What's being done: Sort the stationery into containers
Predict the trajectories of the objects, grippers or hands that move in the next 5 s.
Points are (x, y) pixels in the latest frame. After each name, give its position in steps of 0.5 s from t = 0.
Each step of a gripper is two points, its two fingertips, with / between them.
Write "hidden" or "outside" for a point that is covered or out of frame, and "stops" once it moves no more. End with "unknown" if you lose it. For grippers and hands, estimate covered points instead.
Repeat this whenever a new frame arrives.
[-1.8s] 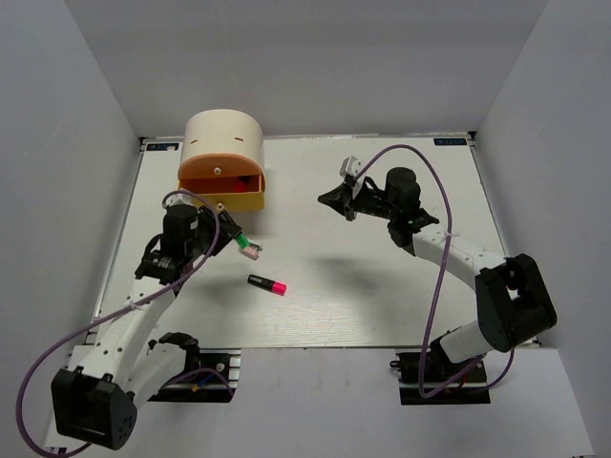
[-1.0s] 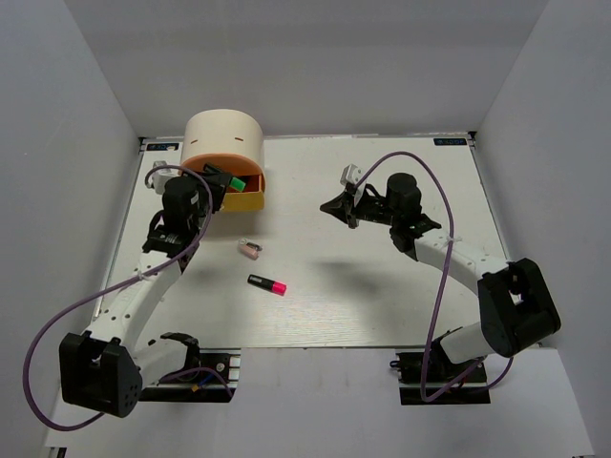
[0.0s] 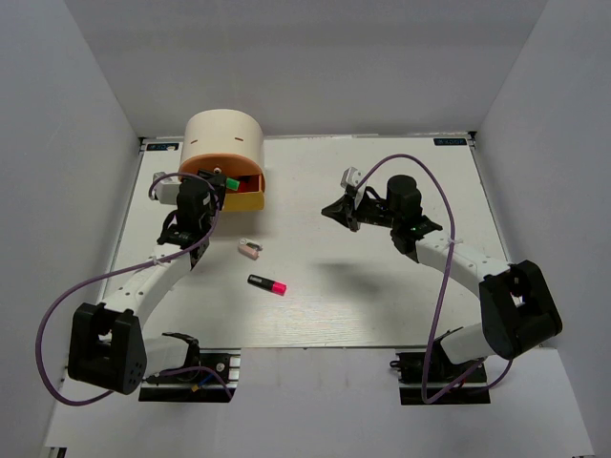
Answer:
pink-capped black highlighter: (267, 284) (267, 284) (267, 284) (267, 284) (267, 283) (266, 266) (255, 209) (238, 188) (230, 179) (231, 183) (235, 184)
robot's left gripper: (219, 183)/(221, 175) (218, 186)/(221, 172) (220, 188)/(228, 169) (201, 246)/(218, 226) (196, 265)/(216, 245) (195, 269)/(214, 248) (201, 273)/(219, 252) (203, 271)/(221, 250) (205, 270)/(222, 249) (209, 265)/(227, 245) (218, 247)/(226, 240)
robot's right gripper: (322, 210)/(322, 210) (321, 214)/(322, 209) (310, 240)/(310, 212) (283, 284)/(281, 273) (270, 296)/(273, 277) (272, 283)/(274, 275) (258, 208)/(261, 199) (237, 182)/(240, 173) (234, 186)/(237, 176) (236, 192)/(240, 178) (244, 182)/(244, 182)

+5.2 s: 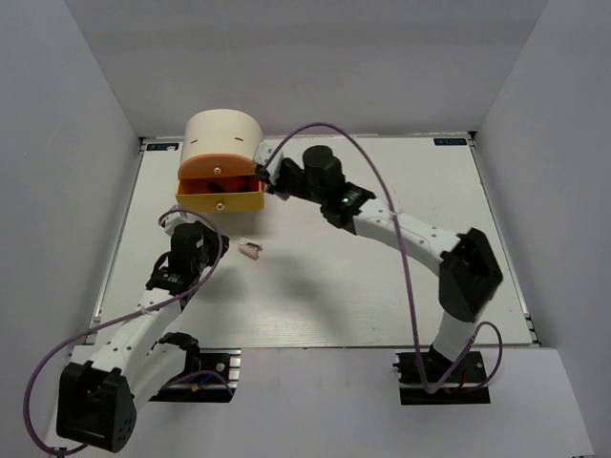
yellow drawer: (221, 194) (221, 194) (221, 191) (221, 186) (221, 181) stops
robot's left gripper: (221, 242)/(226, 237) (225, 222)/(236, 215) (224, 208)/(233, 202) (223, 201)/(232, 195) (226, 195)/(234, 189) (223, 194)/(233, 184) (223, 203)/(226, 199) (224, 235)/(232, 219) (221, 217)/(222, 207) (224, 209)/(225, 200) (225, 207)/(226, 198)
robot's right gripper: (256, 175)/(256, 174) (317, 215)/(318, 213) (324, 212)/(325, 210) (326, 215)/(327, 213) (327, 215)/(329, 213) (328, 215)/(329, 213) (328, 217)/(329, 215) (328, 220)/(329, 217) (331, 224)/(332, 221) stops

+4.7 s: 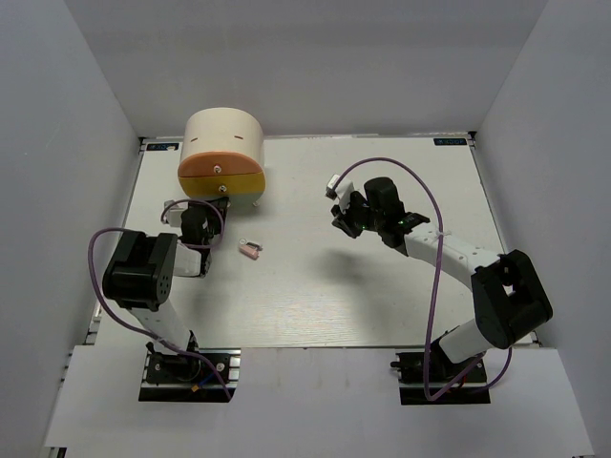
robot's left gripper: (224, 206)/(225, 197) (225, 207)/(226, 200) (226, 204)/(226, 199) (225, 217)/(225, 212) (226, 229)/(230, 213) (211, 241)/(225, 224) (203, 273)/(219, 256) stops
robot's right gripper: (333, 223)/(335, 220) (333, 223)/(335, 220) (334, 223)/(336, 220) (332, 225)/(335, 221) (316, 257)/(320, 230) (277, 257)/(277, 242) (256, 246)/(257, 241) (255, 241)/(256, 235) (254, 243)/(255, 237) (253, 243)/(253, 243) (252, 250)/(253, 240)

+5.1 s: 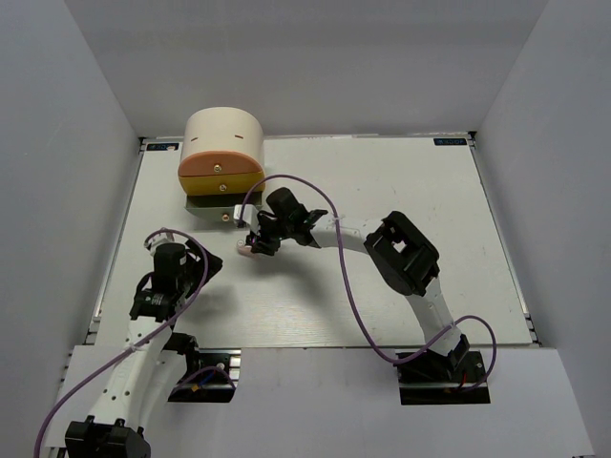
small pink stapler: (247, 249) (247, 250) (247, 250) (245, 251) (246, 229) hidden hidden (219, 202) (220, 202) (221, 202) hidden
robot's left gripper: (200, 276)/(219, 260) (199, 276)/(218, 259) (198, 274)/(217, 258) (198, 275)/(217, 258) (198, 271)/(216, 254) (198, 271)/(216, 254) (198, 271)/(217, 254) (199, 271)/(217, 254) (216, 260)/(221, 254) (204, 270)/(218, 254) (194, 272)/(209, 254)
robot's right gripper: (251, 251)/(253, 239) (247, 259)/(250, 240) (249, 255)/(252, 241) (249, 254)/(251, 245) (245, 224)/(247, 214) (254, 203)/(255, 193) (252, 201)/(253, 191) (251, 206)/(252, 186) (246, 195)/(247, 187) (240, 229)/(240, 229) (236, 212)/(236, 212)

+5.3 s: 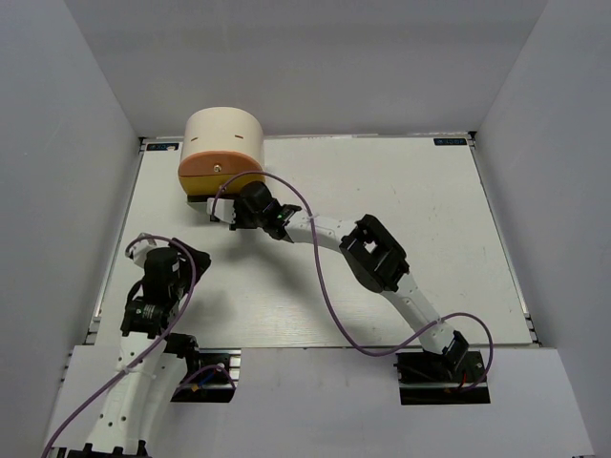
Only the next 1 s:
robot's right gripper: (237, 212)/(237, 212) (240, 200)/(240, 200) (257, 237)/(258, 228)

